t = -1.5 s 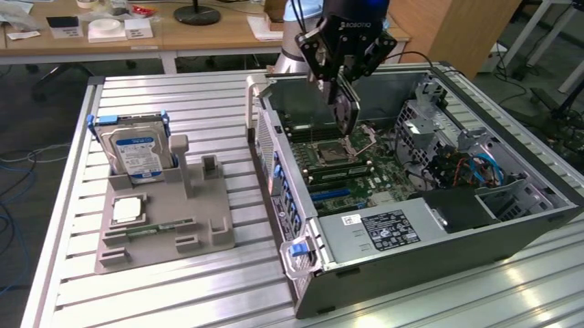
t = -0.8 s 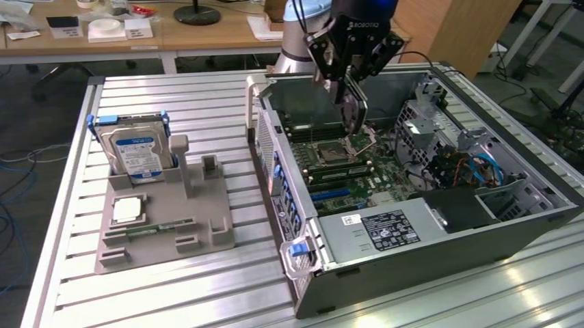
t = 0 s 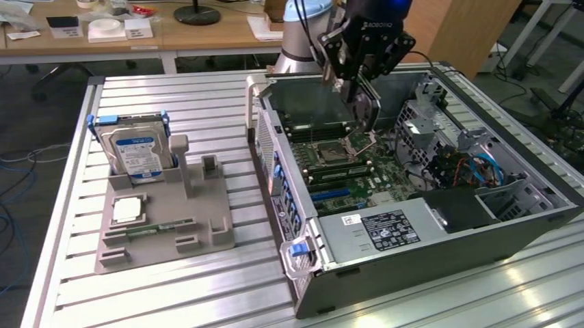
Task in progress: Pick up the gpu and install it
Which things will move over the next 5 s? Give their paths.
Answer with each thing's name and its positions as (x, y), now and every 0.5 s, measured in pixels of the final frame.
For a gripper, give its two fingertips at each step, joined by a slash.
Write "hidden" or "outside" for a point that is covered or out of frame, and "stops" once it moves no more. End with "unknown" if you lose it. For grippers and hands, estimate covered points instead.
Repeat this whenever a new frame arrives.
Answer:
graphics card: (357, 96) (363, 95) (369, 93) (375, 92) (380, 92) (384, 91) (390, 90) (394, 89) stops
gripper: (357, 99)/(346, 100) (362, 98)/(352, 99) (368, 97)/(358, 98) (374, 95)/(364, 97) (380, 95)/(370, 96) (384, 94)/(374, 95) (388, 94)/(379, 95) (395, 93)/(385, 94) stops

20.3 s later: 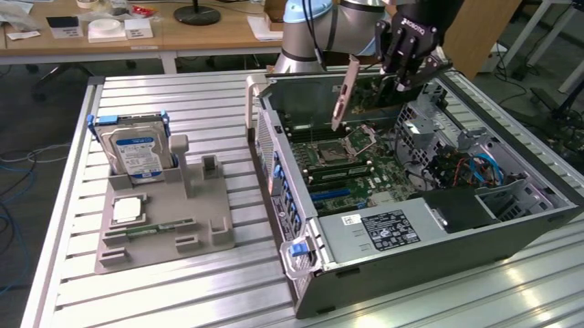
graphics card: (378, 90) (376, 92) (374, 94) (371, 96) (368, 99) (366, 103) (363, 108) (359, 114) (356, 118) (354, 122) (351, 127)
gripper: (383, 94)/(391, 101) (383, 96)/(389, 103) (383, 98)/(388, 105) (380, 99)/(385, 106) (375, 104)/(380, 111) (373, 108)/(378, 115) (372, 112)/(376, 119) (364, 117)/(369, 124) (362, 122)/(366, 129) (361, 125)/(365, 133) (358, 130)/(362, 137)

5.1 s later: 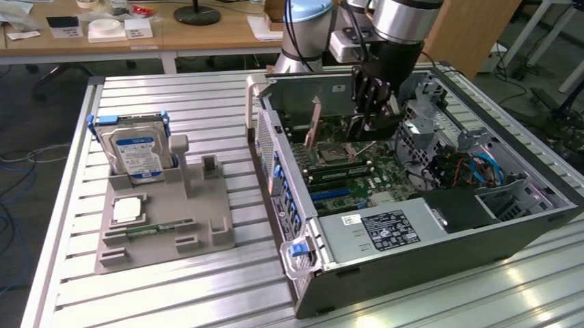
graphics card: (350, 128) (351, 133) (351, 136) (350, 139) (350, 142) (349, 143) (348, 145) (347, 147) (346, 149) stops
gripper: (358, 130)/(362, 137) (358, 136)/(362, 143) (357, 139)/(361, 146) (357, 142)/(361, 149) (358, 144)/(362, 151) (356, 147)/(360, 154) (355, 149)/(359, 156) (354, 150)/(358, 158) (354, 151)/(358, 159) (353, 154)/(357, 161) (351, 156)/(355, 163)

